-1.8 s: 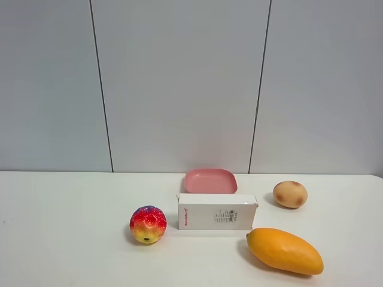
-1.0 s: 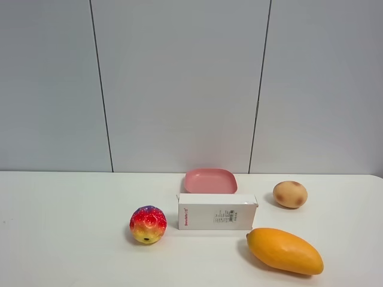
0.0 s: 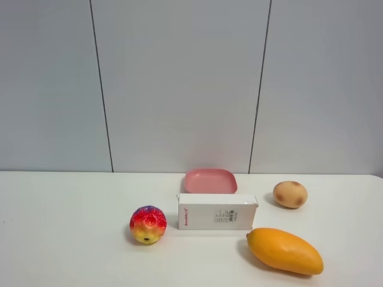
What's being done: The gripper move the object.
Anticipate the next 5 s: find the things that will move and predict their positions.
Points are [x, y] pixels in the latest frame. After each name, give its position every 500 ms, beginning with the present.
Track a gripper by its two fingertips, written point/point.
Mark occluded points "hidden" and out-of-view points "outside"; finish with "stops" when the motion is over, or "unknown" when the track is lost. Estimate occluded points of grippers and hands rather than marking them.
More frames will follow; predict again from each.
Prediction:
white cardboard box: [217, 212] [217, 212] [217, 212] [217, 212] [217, 212] [217, 212] [217, 212] [217, 212] [218, 203] [215, 139] [201, 109]
black robot gripper: outside outside outside [144, 109]/[145, 79] [178, 154]/[176, 127] [212, 198]/[207, 174] [222, 227]/[216, 201] [223, 234]/[217, 209] [219, 216]/[216, 204] [222, 146]/[220, 140] [208, 119]/[207, 115]

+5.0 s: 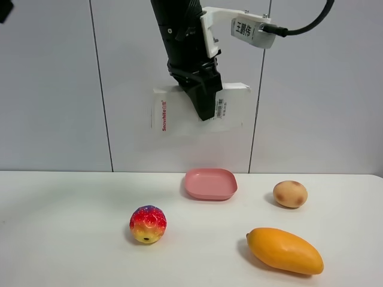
white cardboard box: [201, 109] [152, 152] [138, 200] [139, 224] [141, 248] [142, 257] [141, 260] stops
black robot gripper: [208, 119]/[207, 115] [155, 165]/[157, 158] [142, 215]/[145, 204] [144, 239]/[147, 226] [145, 262]/[148, 248] [146, 271]/[149, 257] [145, 278]/[151, 249] [144, 281]/[153, 239] [145, 260]/[154, 216] [147, 222]/[155, 181] outside

